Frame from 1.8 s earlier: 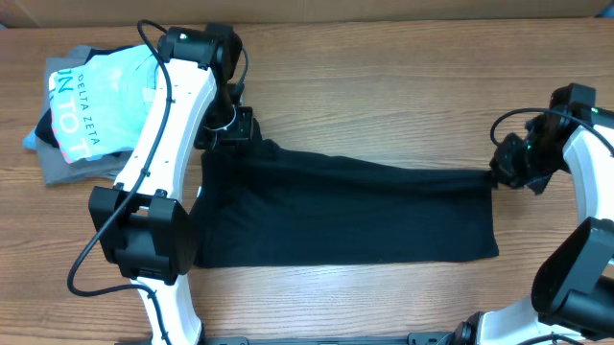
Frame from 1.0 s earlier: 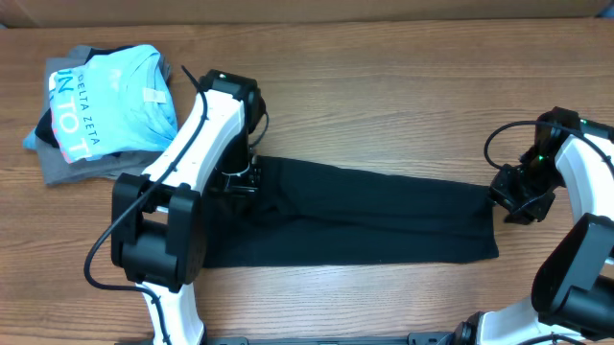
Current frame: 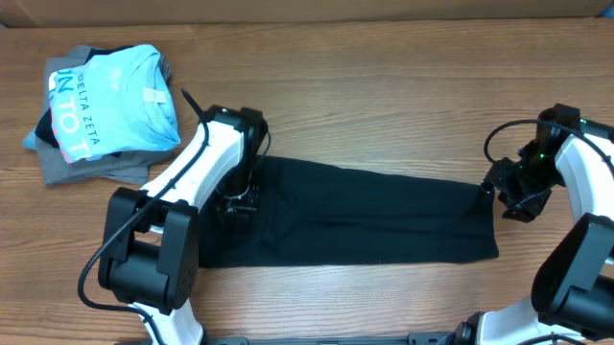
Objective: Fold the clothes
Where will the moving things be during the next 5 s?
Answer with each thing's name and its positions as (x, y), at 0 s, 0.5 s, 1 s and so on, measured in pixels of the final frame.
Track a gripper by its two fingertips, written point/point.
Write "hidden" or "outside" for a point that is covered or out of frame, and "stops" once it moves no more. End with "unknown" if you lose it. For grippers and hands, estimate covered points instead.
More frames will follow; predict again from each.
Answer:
robot's left gripper: (223, 225)/(237, 226) (223, 232)/(251, 232) (234, 257)/(234, 257) (210, 227)/(233, 225) (224, 167)/(241, 165) (228, 171)/(231, 171) (228, 173)/(228, 172) (196, 187)/(196, 187) (222, 167)/(247, 167) (228, 165)/(240, 166) (222, 170)/(233, 171)
robot's right gripper: (477, 197)/(502, 215) (475, 194)/(499, 211) (474, 193)/(498, 210) (474, 192)/(498, 210) (474, 191)/(498, 209) (475, 171)/(491, 184) (475, 192)/(476, 193) stops

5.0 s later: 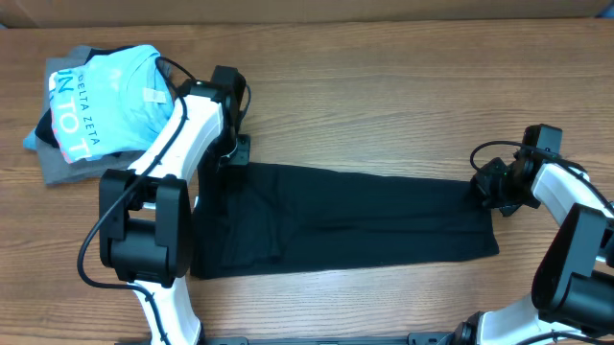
robot's left gripper: (222, 170)/(233, 171) (239, 169)/(240, 169) (222, 180)/(229, 181) (228, 167)/(247, 169) (230, 172)/(243, 173) (233, 184)/(233, 184) (198, 174)/(201, 174) (178, 181)/(201, 181) (178, 178)/(194, 177) (217, 173)/(226, 173) (204, 225)/(212, 224)
robot's right gripper: (474, 192)/(475, 193) (474, 192)/(475, 193) (474, 192)/(475, 193) (475, 192)/(475, 193) (475, 192)/(475, 193) (474, 192)/(475, 193) (474, 192)/(475, 193) (471, 188)/(476, 194) (463, 185)/(476, 199) (479, 165)/(499, 185) (474, 180)/(495, 199)

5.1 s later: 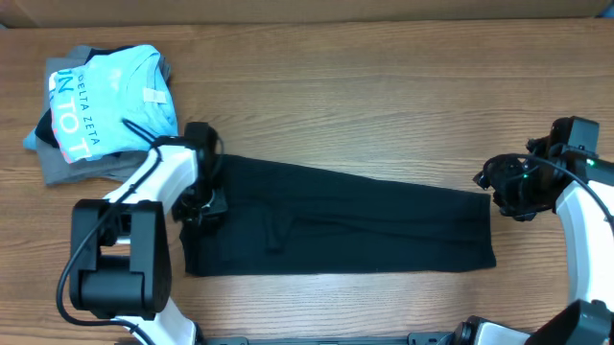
robot's left gripper: (200, 224)/(208, 222) (202, 219)/(211, 217) (203, 219)/(212, 216) (203, 219)/(213, 216) (203, 219)/(213, 216) (203, 219)/(213, 216) (203, 219)/(214, 216) (203, 219)/(214, 215) (205, 218)/(215, 215) (208, 202)/(221, 198) (202, 170)/(218, 167)
robot's right gripper: (473, 182)/(492, 199) (457, 204)/(473, 220) (453, 224)/(472, 242) (458, 224)/(475, 241) (469, 221)/(469, 221) (479, 191)/(487, 199) (481, 214)/(494, 225) (479, 195)/(480, 195) (476, 177)/(490, 189) (488, 196)/(510, 222) (462, 210)/(468, 217)

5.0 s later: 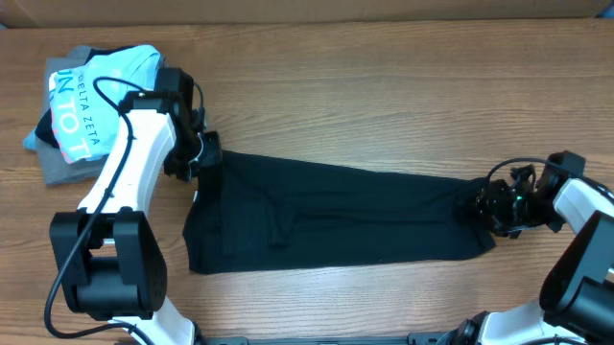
black shirt: (331, 215) (381, 202) (393, 198) (368, 204) (366, 204) (366, 204) (364, 205) (358, 204) stops
robot's left gripper: (203, 172)/(218, 168) (196, 156)/(213, 152) (190, 154)/(208, 152) (190, 157)/(208, 154) (188, 157)/(211, 154) (215, 161)/(237, 158) (218, 162)/(240, 160) (216, 167)/(242, 164) (224, 177)/(254, 172) (251, 201)/(280, 193) (279, 214)/(308, 207)
robot's right gripper: (462, 207)/(471, 218) (504, 182)/(504, 182) (488, 155)/(489, 155) (406, 176)/(407, 177) (376, 185)/(396, 190) (421, 174)/(422, 174) (405, 185)/(407, 185) (379, 169)/(389, 173) (380, 225)/(391, 228) (381, 235)/(393, 238) (382, 235)/(393, 238)

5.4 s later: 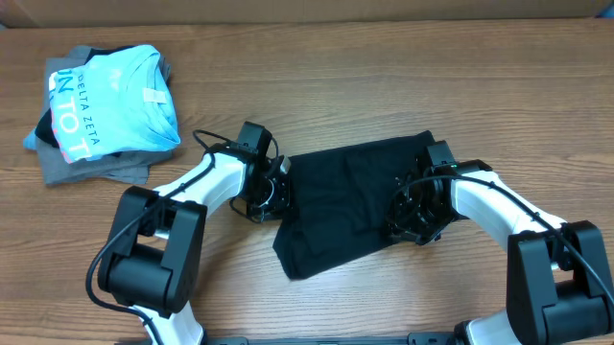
black shirt: (360, 200) (305, 209) (300, 202) (310, 202) (315, 205) (315, 205) (317, 202) (338, 199) (351, 197) stops
robot's left gripper: (294, 216)/(296, 215) (234, 216)/(235, 216) (271, 176)/(271, 176) (324, 207)/(325, 207) (319, 178)/(326, 180) (282, 182)/(311, 190) (325, 174)/(326, 174) (370, 149)/(370, 149) (375, 167)/(392, 171) (282, 123)/(310, 127) (272, 121)/(299, 124)
robot's right gripper: (382, 235)/(393, 238) (387, 208)/(399, 211) (389, 193)/(401, 196) (410, 187)/(424, 193) (406, 182)/(424, 188) (385, 189)/(412, 193) (385, 192)/(406, 196) (384, 208)/(402, 213) (387, 209)/(407, 215) (387, 181)/(408, 184) (350, 172)/(373, 187)

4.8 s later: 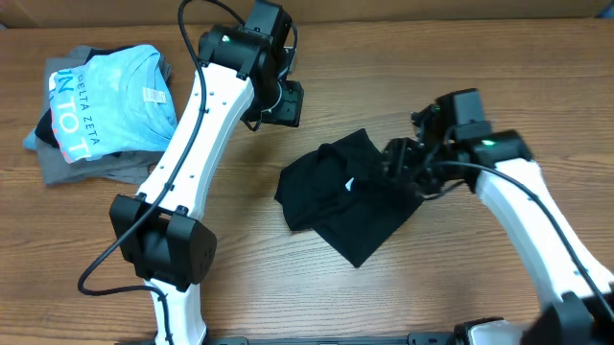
black shirt: (349, 196) (358, 199) (371, 198) (380, 196) (380, 197) (380, 197) (389, 201) (397, 206) (398, 207) (405, 209) (413, 212)
robot's left gripper: (269, 118)/(297, 121) (274, 123)/(301, 126) (296, 127)/(325, 133) (296, 140)/(326, 147) (271, 132)/(301, 135) (269, 132)/(300, 135) (269, 131)/(301, 135) (269, 131)/(302, 135) (279, 133)/(311, 137) (323, 146)/(352, 157) (340, 163)/(367, 171)
robot's right gripper: (368, 170)/(390, 179) (371, 189)/(371, 190) (431, 187)/(431, 187) (413, 198)/(437, 206) (343, 194)/(369, 204) (343, 217)/(344, 218) (403, 218)/(403, 218) (414, 250)/(421, 252) (410, 207)/(434, 220) (418, 214)/(420, 214) (441, 220)/(441, 220)

